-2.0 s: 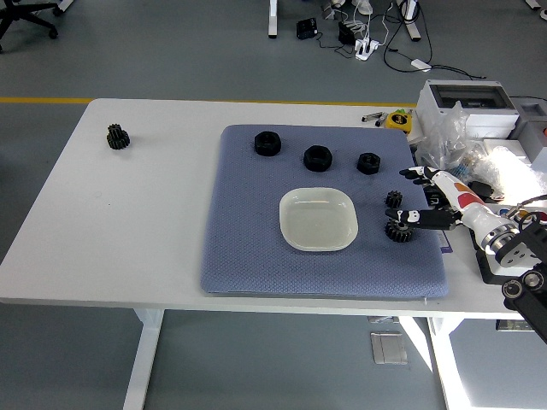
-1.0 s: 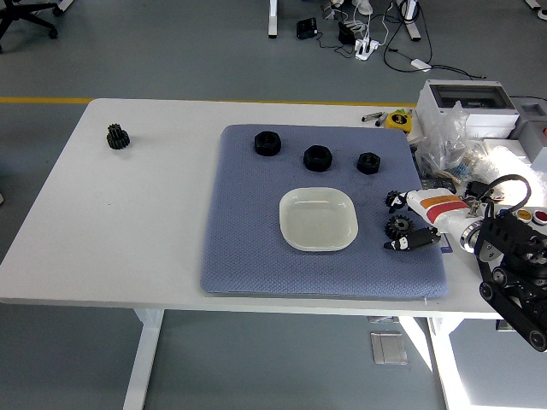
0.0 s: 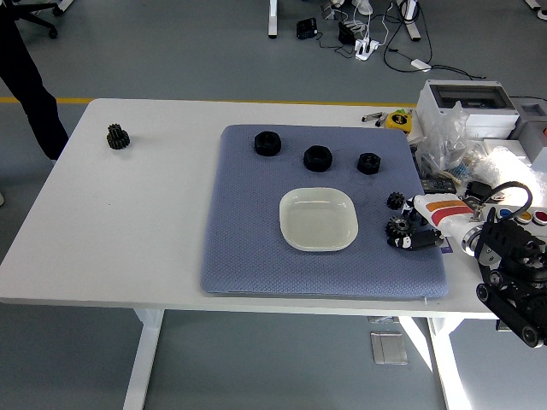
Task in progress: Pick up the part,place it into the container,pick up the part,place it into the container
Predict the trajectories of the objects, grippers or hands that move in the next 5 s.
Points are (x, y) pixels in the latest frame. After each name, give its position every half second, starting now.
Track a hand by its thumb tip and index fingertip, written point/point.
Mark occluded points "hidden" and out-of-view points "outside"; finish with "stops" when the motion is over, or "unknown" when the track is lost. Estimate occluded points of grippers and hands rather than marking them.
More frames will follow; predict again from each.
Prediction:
large black gear: (399, 228) (394, 228) (387, 220) (364, 202) (319, 212) (312, 217) (305, 231) stops
white five-fingered robot hand: (388, 242)/(402, 216) (384, 240)/(397, 215) (376, 232)/(390, 208) (353, 215)/(366, 189) (310, 228)/(319, 200) (303, 233)/(311, 204) (309, 234)/(311, 196) (331, 209)/(335, 169) (363, 194)/(375, 161) (377, 206)/(392, 179) (378, 209)/(394, 189)

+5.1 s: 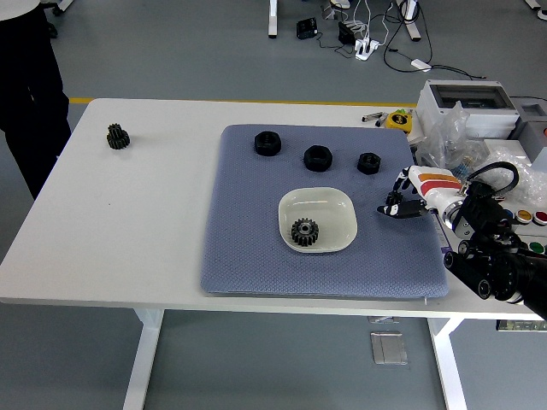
white five-fingered robot hand: (378, 209)/(394, 190) (385, 209)/(400, 194) (382, 208)/(398, 193) (387, 209)/(401, 194) (392, 208)/(404, 194) (393, 208)/(404, 194) (391, 208)/(402, 195) (389, 210)/(400, 195) (389, 209)/(400, 194) (382, 207)/(395, 189) (384, 206)/(397, 184)
human hand with bracelet on the left: outside outside outside outside outside (134, 57)/(138, 68) (282, 79)/(285, 90) (312, 109)/(314, 120) (266, 84)/(266, 97) (122, 27)/(126, 42) (95, 29)/(103, 36)
human hand with wristwatch on the right: outside outside outside outside outside (237, 46)/(249, 53) (320, 77)/(330, 85) (350, 91)/(356, 92) (352, 97)/(360, 100) (321, 93)/(326, 96) (284, 95)/(288, 98)
human hand with dark sleeve: outside outside outside outside outside outside outside outside outside (456, 52)/(459, 58) (445, 62)/(448, 66)

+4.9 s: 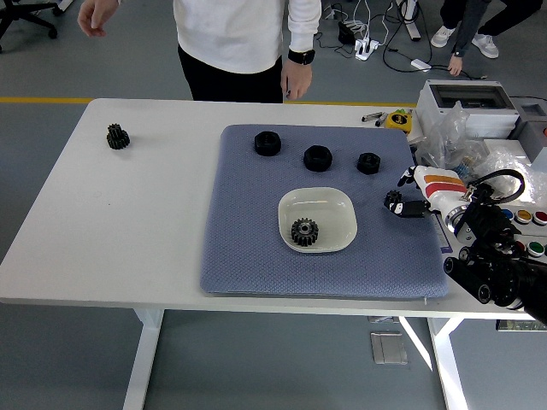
small black gear: (393, 199) (393, 199) (393, 200) (394, 201) (398, 205) (399, 206) (397, 205) (389, 201) (356, 178) (295, 201) (291, 211)
white five-fingered robot hand: (387, 206)/(399, 184) (376, 207)/(390, 186) (377, 212)/(389, 195) (378, 210)/(392, 195) (389, 211)/(401, 197) (392, 211)/(404, 198) (391, 210)/(402, 196) (383, 206)/(393, 191) (351, 185)/(359, 168) (289, 210)/(292, 192) (288, 222)/(286, 202)
human hand with bracelet on the left: (95, 27)/(103, 35) (98, 36)/(106, 43) (114, 51)/(120, 58) (121, 61)/(127, 67) (113, 63)/(119, 67) (111, 64)/(117, 68) (115, 67)/(121, 71) (125, 75)/(130, 79) (140, 82)/(141, 87) stops
human hand with wristwatch on the right: (285, 95)/(289, 98) (286, 92)/(292, 97) (312, 90)/(317, 93) (331, 102)/(334, 106) (329, 96)/(333, 100) (328, 94)/(331, 98) (328, 94)/(331, 98) (325, 94)/(329, 97) (314, 95)/(318, 99) stops
human hand with dark sleeve: (449, 70)/(451, 74) (435, 38)/(438, 43) outside outside outside outside outside outside outside outside outside

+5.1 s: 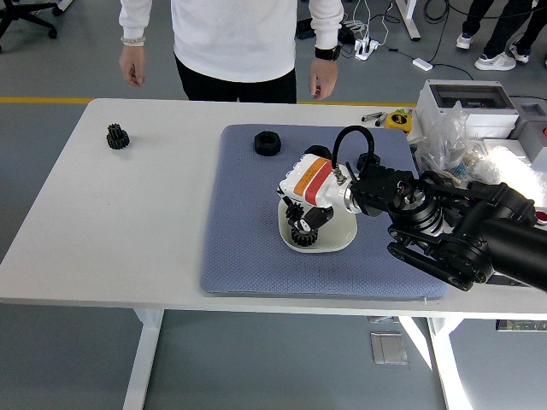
small black gear: (294, 212) (295, 209) (298, 211) (301, 214) (302, 223) (301, 228) stops
white five-fingered robot hand: (291, 223)/(288, 203) (293, 220)/(290, 201) (297, 221)/(292, 202) (303, 224)/(296, 206) (308, 228)/(299, 210) (316, 209)/(312, 192) (325, 177)/(330, 161) (385, 96)/(398, 83) (504, 64)/(517, 50) (541, 102)/(535, 113) (544, 140)/(536, 150)
human hand with bracelet on the left: (139, 80)/(141, 86) (138, 80)/(139, 85) (137, 80)/(138, 85) (137, 80)/(138, 86) (122, 65)/(126, 68) outside outside outside outside outside outside
human hand with wristwatch on the right: (313, 94)/(316, 99) (313, 96)/(317, 101) (313, 97)/(317, 102) (311, 98)/(315, 102) (280, 95)/(286, 99) outside outside outside outside outside outside

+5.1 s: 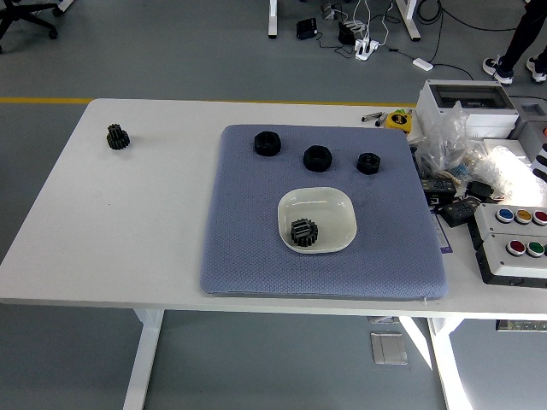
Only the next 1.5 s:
white five-fingered robot hand: (544, 148)/(537, 158) (545, 197)/(530, 180) (531, 195)/(502, 189) (517, 181)/(488, 174)

